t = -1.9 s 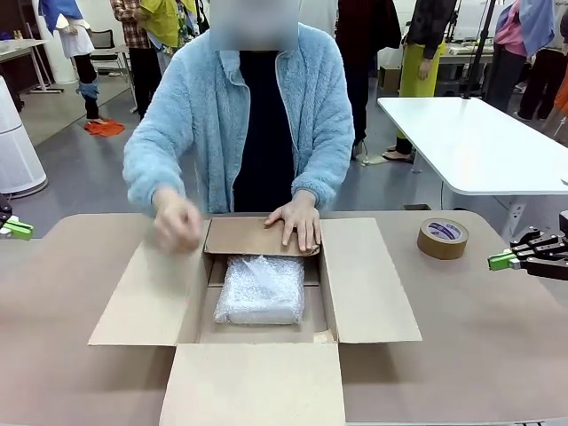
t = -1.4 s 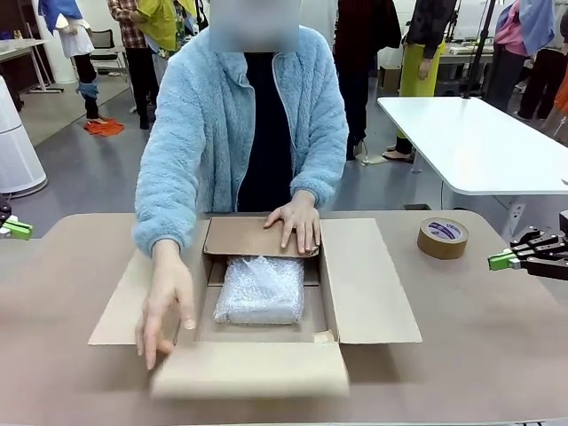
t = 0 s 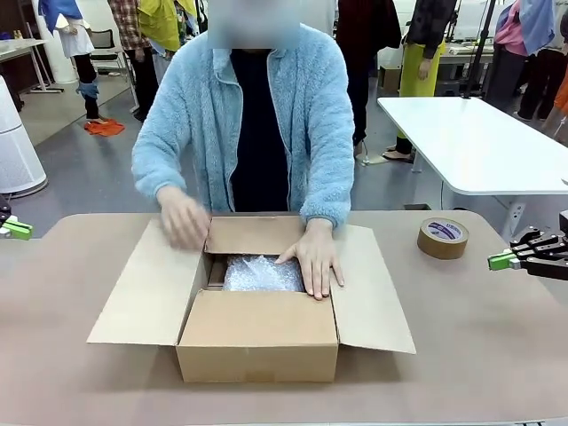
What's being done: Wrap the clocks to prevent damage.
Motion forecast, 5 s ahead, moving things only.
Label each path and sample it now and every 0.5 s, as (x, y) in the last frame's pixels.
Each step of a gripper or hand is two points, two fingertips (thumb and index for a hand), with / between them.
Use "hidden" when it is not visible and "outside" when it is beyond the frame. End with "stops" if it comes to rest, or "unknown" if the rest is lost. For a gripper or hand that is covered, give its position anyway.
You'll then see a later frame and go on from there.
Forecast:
hand on the left: (207, 229)/(199, 246) (214, 219)/(209, 232) (219, 211)/(217, 220) outside outside outside outside outside outside outside outside
robot's left gripper: (30, 235)/(30, 235) (30, 235)/(30, 235) (55, 254)/(55, 254) (114, 280)/(114, 280) (120, 283)/(120, 283) (123, 283)/(123, 282) (151, 290)/(151, 290) (158, 265)/(158, 265) (151, 232)/(151, 232) (166, 255)/(166, 255) (164, 246)/(164, 246)

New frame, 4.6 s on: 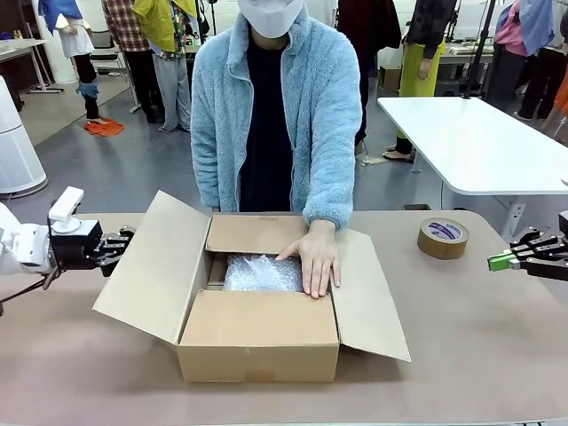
hand on the right: (276, 258)/(307, 293) (276, 259)/(307, 293) (277, 259)/(307, 294) (278, 259)/(307, 294) (275, 258)/(305, 293) (276, 255)/(304, 288) (280, 243)/(300, 268) outside outside outside outside
robot's left gripper: (165, 250)/(165, 250) (165, 248)/(165, 247) (173, 245)/(174, 244) (203, 242)/(203, 241) (225, 249)/(225, 248) (223, 262)/(223, 262) (219, 279)/(219, 279) stops
robot's right gripper: (490, 265)/(490, 265) (490, 265)/(490, 265) (490, 265)/(490, 265) (490, 265)/(490, 265) (490, 265)/(490, 265) (490, 265)/(491, 265) (490, 265)/(491, 265) (490, 265)/(491, 265) (490, 265)/(491, 265) (490, 265)/(491, 265) (441, 287)/(441, 287)

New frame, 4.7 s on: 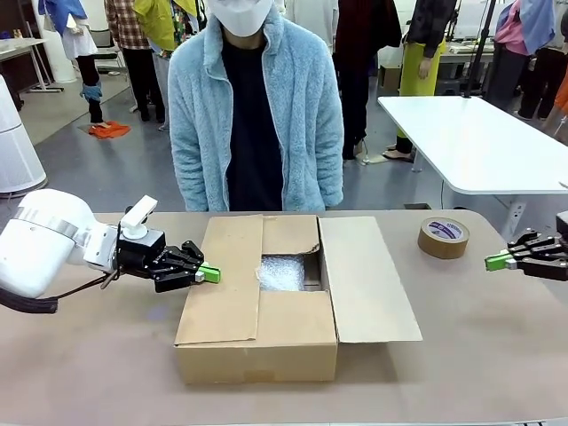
brown tape roll: (443, 238) (443, 238) (443, 238) (443, 238) (443, 238) hidden hidden hidden hidden hidden (311, 163)
hand on the right: outside outside outside outside outside outside outside (399, 210)/(416, 209) (420, 220)/(435, 223) (373, 189)/(382, 195) (327, 157)/(330, 167)
robot's right gripper: (483, 265)/(483, 266) (417, 292)/(417, 292) (413, 290)/(413, 290) (400, 300)/(400, 300) (379, 297)/(379, 298) (357, 286)/(358, 286) (314, 275)/(314, 275) (299, 272)/(299, 273) (306, 270)/(306, 271) stops

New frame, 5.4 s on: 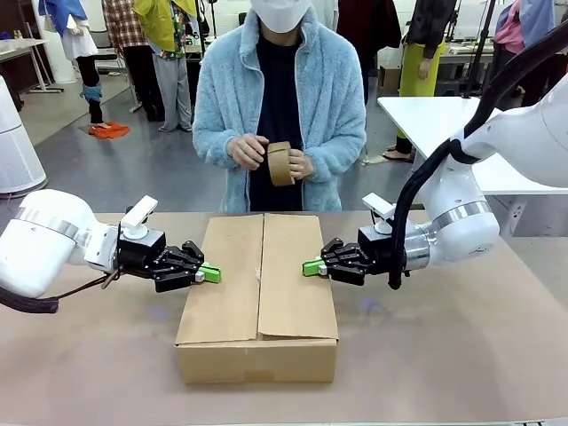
brown tape roll: (280, 164) (260, 173) (254, 186) (256, 198) (258, 210) (259, 221) (259, 224) (258, 224) (258, 225) (257, 218) (257, 206)
hand on the left: (267, 141)/(264, 153) (251, 154)/(249, 163) (240, 172)/(243, 181) (242, 232)/(242, 240) (245, 291)/(241, 299) (248, 343)/(241, 351) (253, 364)/(248, 374) (268, 355)/(255, 371) (284, 346)/(263, 369) (291, 342)/(266, 368) (292, 341)/(266, 368)
hand on the right: (288, 151)/(289, 160) (264, 157)/(267, 167) (249, 153)/(264, 174) (251, 168)/(266, 187) (253, 182)/(268, 201) (255, 196)/(269, 212) (257, 203)/(270, 216) (256, 202)/(269, 216) (256, 202)/(269, 217) (255, 194)/(269, 210) (254, 182)/(268, 198)

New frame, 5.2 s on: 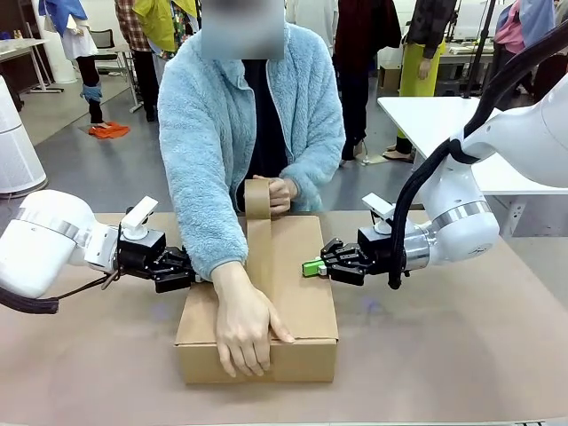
brown tape roll: (257, 201) (261, 190) (262, 209) (263, 215) (294, 208) (325, 201) (402, 220) (433, 240) stops
hand on the left: (293, 341)/(266, 368) (291, 339)/(268, 368) (292, 336)/(266, 365) (297, 304)/(276, 337) (285, 268)/(276, 291) (274, 233)/(276, 246) (262, 204)/(259, 211) (237, 207)/(232, 215) (215, 209)/(211, 218) (213, 209)/(210, 217) (228, 208)/(221, 216)
hand on the right: (254, 178)/(268, 193) (259, 168)/(272, 180) (262, 199)/(272, 207) (262, 206)/(272, 212) (288, 195)/(301, 201) (314, 184)/(330, 190) (385, 201)/(402, 204) (409, 209)/(428, 212) outside (339, 207)/(343, 217) (326, 205)/(335, 214)
robot's left gripper: (220, 278)/(220, 277) (220, 278)/(220, 277) (220, 278)/(220, 277) (220, 278)/(220, 277) (220, 278)/(220, 277) (220, 278)/(220, 277) (220, 278)/(220, 277) (219, 276)/(219, 276) (159, 229)/(159, 229) (118, 216)/(118, 216) (118, 218)/(118, 217)
robot's right gripper: (303, 270)/(303, 270) (303, 270)/(303, 270) (303, 270)/(303, 270) (303, 270)/(303, 270) (303, 270)/(303, 270) (303, 270)/(303, 270) (303, 270)/(303, 270) (303, 268)/(303, 269) (328, 226)/(328, 227) (356, 192)/(356, 193) (357, 194)/(357, 194)

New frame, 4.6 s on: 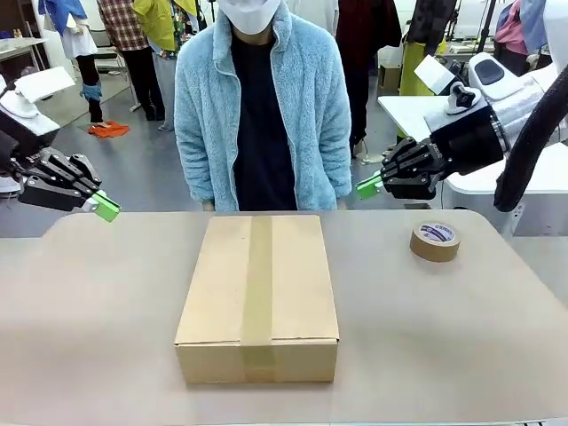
cardboard box: (257, 298) (257, 298) (257, 298) (257, 298) (250, 263) (270, 215) (338, 164) (388, 138) (425, 126) (453, 128) (473, 133)
hand on the left: (213, 209)/(210, 217) (232, 208)/(224, 216) (197, 217)/(197, 248) (203, 216)/(197, 252) (213, 195)/(198, 227) (236, 167)/(218, 191) (286, 138)/(288, 166) (342, 126)/(358, 150) (385, 128)/(402, 143) outside outside
hand on the right: (339, 207)/(343, 217) (322, 205)/(334, 213) (328, 209)/(335, 240) (315, 218)/(328, 252) (306, 195)/(320, 232) (316, 166)/(330, 190) (349, 130)/(362, 142) (364, 111)/(375, 120) (386, 106)/(395, 114) (420, 108)/(426, 116) (443, 111)/(449, 120)
robot's left gripper: (117, 215)/(117, 215) (119, 218)/(119, 217) (119, 217)/(119, 217) (119, 217)/(119, 217) (114, 220)/(121, 213) (102, 220)/(118, 207) (92, 223)/(118, 201) (83, 222)/(115, 197) (84, 220)/(115, 194) (59, 140)/(84, 123) (44, 150)/(60, 135)
robot's right gripper: (358, 193)/(358, 193) (357, 194)/(357, 194) (357, 194)/(357, 194) (357, 194)/(357, 194) (357, 190)/(358, 197) (359, 193)/(361, 212) (362, 188)/(366, 218) (362, 190)/(367, 224) (362, 187)/(368, 221) (390, 139)/(391, 166) (426, 129)/(423, 153)

